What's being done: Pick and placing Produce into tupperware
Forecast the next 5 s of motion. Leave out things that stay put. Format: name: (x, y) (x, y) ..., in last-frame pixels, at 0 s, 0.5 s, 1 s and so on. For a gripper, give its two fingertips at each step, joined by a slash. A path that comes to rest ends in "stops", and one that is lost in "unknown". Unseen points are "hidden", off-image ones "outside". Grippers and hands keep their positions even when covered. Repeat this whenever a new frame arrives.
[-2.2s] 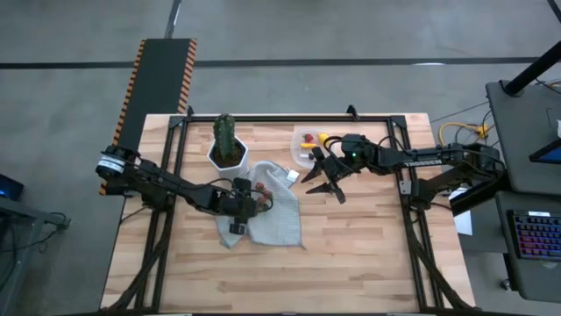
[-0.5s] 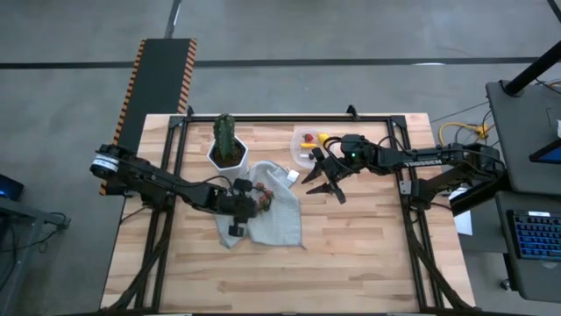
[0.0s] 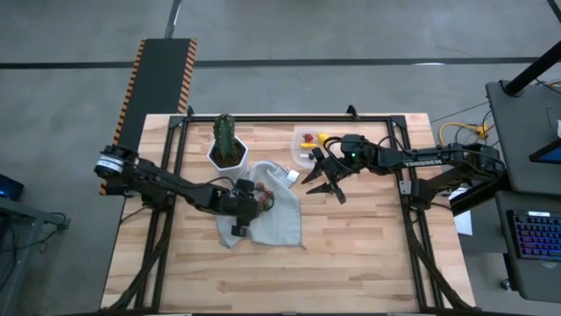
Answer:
robot's left gripper: (259, 205)/(257, 215) (259, 205)/(258, 215) (259, 206)/(258, 211) (259, 207)/(258, 212) (257, 204)/(255, 214) (256, 203)/(255, 212) (256, 204)/(255, 210) (257, 203)/(256, 209) (256, 201)/(255, 207) (258, 195)/(258, 202) (264, 193)/(264, 199)
robot's right gripper: (306, 192)/(302, 184) (306, 192)/(302, 184) (306, 192)/(302, 184) (306, 193)/(302, 185) (306, 193)/(302, 185) (306, 193)/(302, 185) (306, 193)/(302, 185) (306, 193)/(302, 185) (306, 193)/(303, 185) (307, 195)/(303, 187) (294, 206)/(288, 195)

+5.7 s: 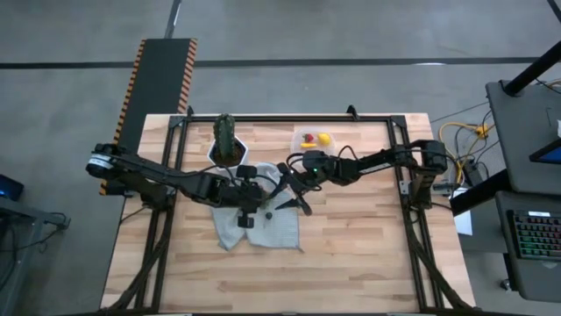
red strawberry: (265, 197) (265, 197) (266, 197) (266, 197) (266, 197) (266, 197) (268, 193) (270, 185) (281, 166) (305, 137) (309, 139)
robot's left gripper: (265, 193)/(265, 199) (266, 193)/(265, 200) (266, 193)/(265, 199) (267, 193)/(267, 199) (267, 193)/(267, 199) (267, 192)/(267, 201) (268, 192)/(267, 207) (256, 191)/(255, 207) (245, 189)/(244, 205) stops
robot's right gripper: (275, 208)/(269, 198) (273, 205)/(268, 195) (272, 203)/(269, 196) (272, 203)/(269, 197) (270, 198)/(269, 196) (269, 197)/(269, 197) (270, 198)/(270, 198) (272, 188)/(272, 188) (282, 165)/(282, 165) (309, 135)/(309, 135) (312, 138)/(312, 138)

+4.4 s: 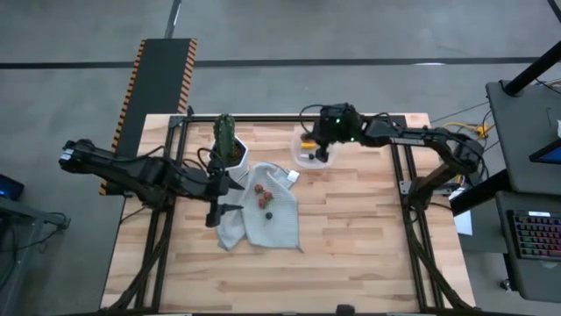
red strawberry: (304, 137) (308, 139) (311, 140) (312, 144) stops
robot's right gripper: (304, 138)/(304, 138) (312, 138)/(312, 138) (316, 137)/(316, 137) (315, 138)/(316, 137) (310, 141)/(311, 138) (305, 183)/(303, 179) (299, 207)/(297, 203) (283, 222)/(277, 212) (272, 220)/(267, 212) stops

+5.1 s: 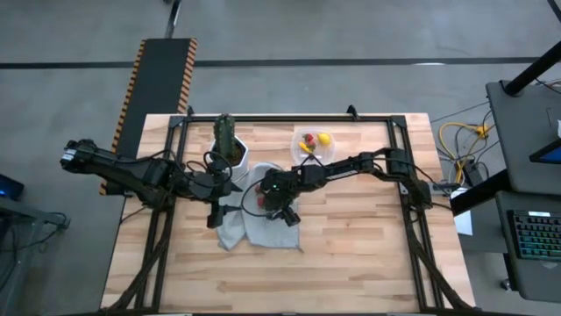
dark blackberry: (269, 215) (269, 215) (269, 215) (269, 215) (269, 215) (268, 214) (265, 207) (270, 183) (293, 148) (307, 140) (306, 141)
robot's right gripper: (271, 219)/(266, 211) (270, 220)/(265, 212) (272, 221)/(267, 213) (271, 222)/(266, 214) (270, 221)/(267, 216) (269, 218)/(267, 214) (263, 214)/(261, 210) (268, 184)/(267, 179) (293, 144)/(293, 140) (306, 138)/(307, 134) (307, 140)/(307, 136)

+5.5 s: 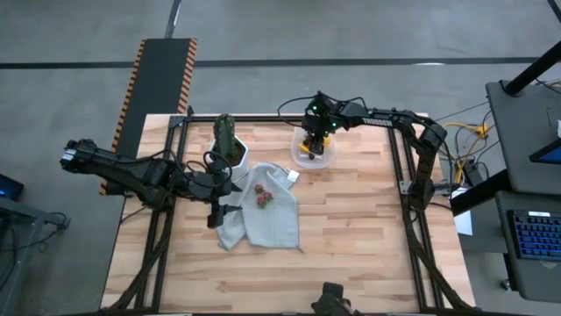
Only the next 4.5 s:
robot's left gripper: (241, 191)/(241, 207) (241, 191)/(241, 207) (241, 191)/(241, 207) (243, 191)/(243, 207) (243, 191)/(243, 207) (245, 191)/(245, 207) (248, 194)/(248, 209) (260, 186)/(260, 201) (263, 194)/(261, 208) (263, 198)/(261, 211)
robot's right gripper: (306, 141)/(307, 134) (301, 143)/(302, 135) (315, 184)/(312, 173) (339, 203)/(337, 191) (356, 183)/(357, 173) (353, 172)/(353, 165) (348, 174)/(348, 173) stops

